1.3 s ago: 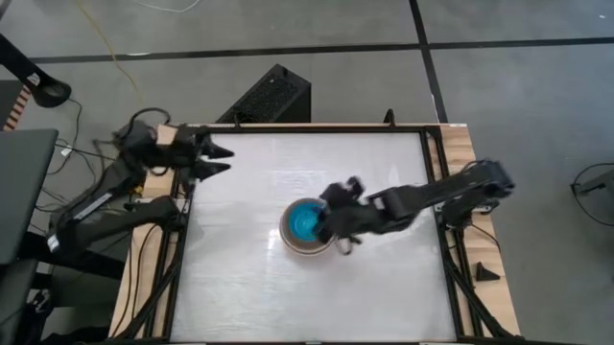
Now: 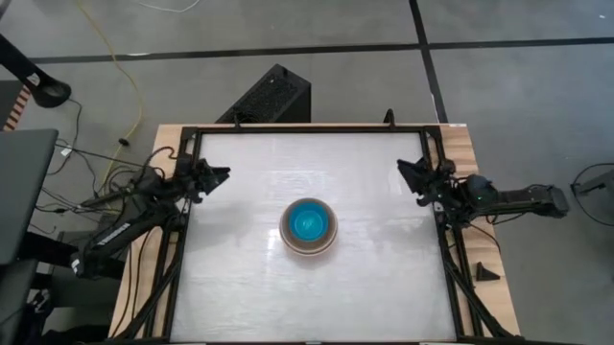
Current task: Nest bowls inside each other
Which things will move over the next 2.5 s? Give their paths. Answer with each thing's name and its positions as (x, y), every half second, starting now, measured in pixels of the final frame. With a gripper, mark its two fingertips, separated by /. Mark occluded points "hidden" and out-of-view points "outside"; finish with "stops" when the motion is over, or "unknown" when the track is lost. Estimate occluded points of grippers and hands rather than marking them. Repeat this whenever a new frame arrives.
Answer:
robot's left gripper: (229, 169)/(227, 174) (238, 182)/(236, 186) (245, 200)/(244, 206) (247, 211)/(247, 219) (247, 205)/(248, 213) (246, 201)/(248, 209)
robot's right gripper: (396, 164)/(396, 159) (394, 172)/(394, 168) (383, 188)/(385, 183) (375, 211)/(376, 205) stops

